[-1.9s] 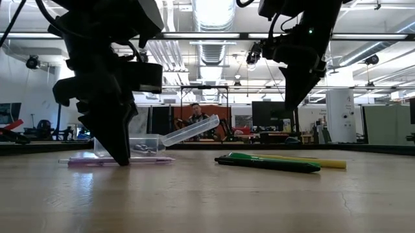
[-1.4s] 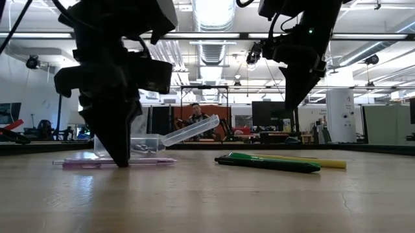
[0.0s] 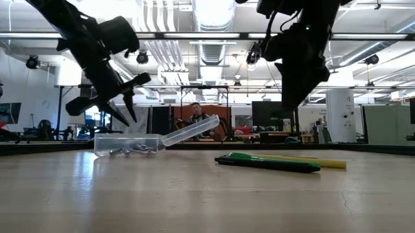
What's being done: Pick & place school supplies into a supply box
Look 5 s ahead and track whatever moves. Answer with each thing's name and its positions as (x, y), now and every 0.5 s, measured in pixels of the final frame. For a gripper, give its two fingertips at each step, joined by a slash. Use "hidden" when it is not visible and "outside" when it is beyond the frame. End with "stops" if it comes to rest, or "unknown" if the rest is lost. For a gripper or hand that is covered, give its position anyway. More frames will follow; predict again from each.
purple pen: (132, 135) (138, 149) (140, 151) (140, 151) (140, 151) (140, 151) (140, 151) (140, 151) (150, 151) (189, 152) (201, 153)
clear plastic box with hinged lid: (154, 137) (154, 137) (154, 137) (154, 137) (154, 137) (154, 137) (154, 137) (154, 137) (166, 137) (208, 137) (220, 137)
dark gray pen: (285, 159) (285, 159) (285, 159) (287, 159) (287, 154) (266, 115) (193, 53) (165, 71) (171, 95) (194, 102) (201, 120)
yellow pen: (294, 161) (294, 161) (294, 161) (288, 161) stops
robot's left gripper: (130, 124)/(135, 121) (147, 104)/(155, 98) (150, 81)/(157, 75) (148, 62)/(155, 55) (147, 58)/(154, 51) (127, 71)/(135, 65) (72, 95)/(81, 94) (82, 138)/(91, 135) (107, 152)/(115, 148) (142, 150)/(150, 147) (129, 115)/(136, 110)
robot's right gripper: (284, 110)/(290, 111) (302, 111)/(304, 115) (297, 153)/(301, 152) (288, 160)/(293, 160) (291, 174)/(293, 173) (277, 116)/(277, 117) (193, 62)/(194, 63) (163, 72)/(164, 72) (170, 95)/(171, 96) (194, 106)/(194, 106) (199, 124)/(201, 126)

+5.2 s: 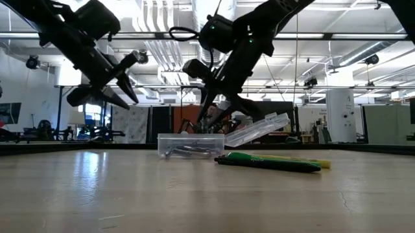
dark gray pen: (198, 131) (192, 149) stops
yellow pen: (286, 161) (286, 161) (286, 161) (286, 161) (287, 151) (278, 110) (200, 107) (173, 150) stops
robot's left gripper: (130, 107)/(136, 102) (134, 98)/(140, 92) (134, 97)/(139, 90) (134, 97)/(139, 90) (133, 97)/(139, 91) (133, 98)/(138, 91) (131, 100)/(137, 93) (138, 85)/(142, 76) (206, 65)/(205, 57) (250, 112)/(245, 109) (267, 145)/(261, 147)
robot's right gripper: (198, 123)/(205, 128) (254, 85)/(262, 92) (310, 141)/(316, 143) (297, 176)/(305, 174) (302, 176)/(302, 176) (291, 89)/(291, 90) (190, 100)/(194, 104) (197, 91)/(207, 100) (292, 67)/(295, 70) (341, 75)/(343, 80) (347, 80)/(348, 84)

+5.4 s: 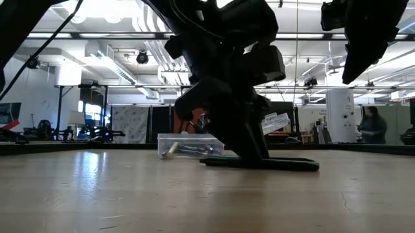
black retractable pen: (260, 164) (259, 164) (258, 164) (255, 164) (253, 163) (254, 163) (259, 162) (254, 161) (254, 162) (237, 140) (223, 97)
green pen: (263, 162) (257, 162) (251, 162) (247, 162) (246, 161) (247, 161) (251, 161) stops
slim black pen: (272, 160) (266, 159) (261, 158) stops
robot's left gripper: (259, 170)/(254, 173) (248, 164)/(243, 166) (253, 135)/(249, 135) (248, 156)/(244, 159) (249, 160)/(246, 164) (245, 172)/(243, 176) (253, 166)/(252, 170) (249, 169)/(251, 170) (246, 173)/(245, 178) (217, 194)/(216, 194) (226, 90)/(227, 89)

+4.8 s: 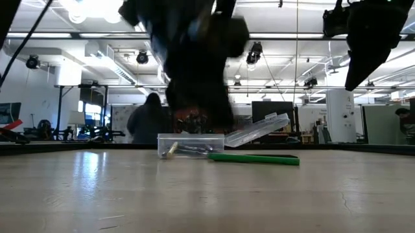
black retractable pen: (227, 127) (214, 107) (200, 124) (193, 148) stops
slim black pen: (259, 157) (259, 157) (259, 157) (259, 157) (259, 157) (259, 157) (259, 157) (256, 157) (246, 157) (249, 156) (252, 156)
robot's left gripper: (230, 127)/(231, 127) (201, 97)/(202, 96) (192, 118)/(198, 112) (181, 117)/(187, 112) (169, 129)/(175, 125) (168, 132)/(175, 128) (163, 134)/(169, 130) (156, 134)/(162, 129) stops
robot's right gripper: (348, 89)/(349, 91) (334, 86)/(338, 87) (336, 85)/(340, 88) (311, 101)/(315, 108) (277, 134)/(286, 137) (266, 115)/(274, 117) (290, 117)/(285, 118) (281, 157)/(277, 154) (273, 165)/(272, 163) (255, 169)/(257, 169) (258, 166)/(258, 166)

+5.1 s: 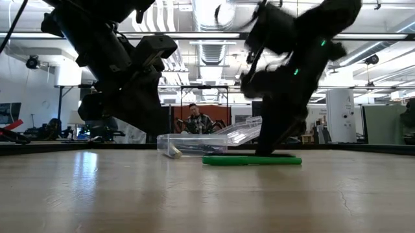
green pen: (252, 161) (252, 161) (252, 161) (252, 161) (252, 161) (252, 161) (252, 161) (250, 160) (225, 129) (200, 122) (192, 146)
slim black pen: (252, 156) (232, 140) (211, 125) (195, 116) (192, 130) (189, 145) (189, 148) stops
robot's right gripper: (258, 158)/(258, 158) (230, 85)/(230, 85) (197, 120)/(198, 121) (193, 104)/(200, 110) (261, 94)/(255, 101) (286, 133)/(276, 135) (281, 176)/(273, 173) (263, 170)/(263, 170) (224, 103)/(225, 103) (203, 125)/(203, 125) (190, 114)/(199, 120)

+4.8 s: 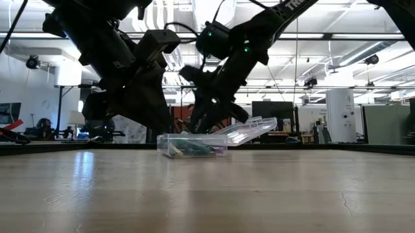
robot's left gripper: (163, 128)/(169, 123) (163, 128)/(169, 123) (164, 127)/(170, 122) (164, 127)/(170, 122) (164, 127)/(170, 122) (177, 115)/(184, 110) (217, 49)/(221, 42) (166, 80)/(171, 78) (127, 130)/(130, 129) (124, 147)/(127, 146) (148, 153)/(151, 151)
robot's right gripper: (191, 127)/(197, 131) (205, 99)/(215, 104) (220, 78)/(227, 84) (285, 47)/(287, 54) (315, 19)/(313, 30) (350, 14)/(344, 28) outside/(318, 9) (300, 68)/(303, 76) (303, 124)/(306, 126) (264, 132)/(266, 134) (263, 135)/(266, 137)

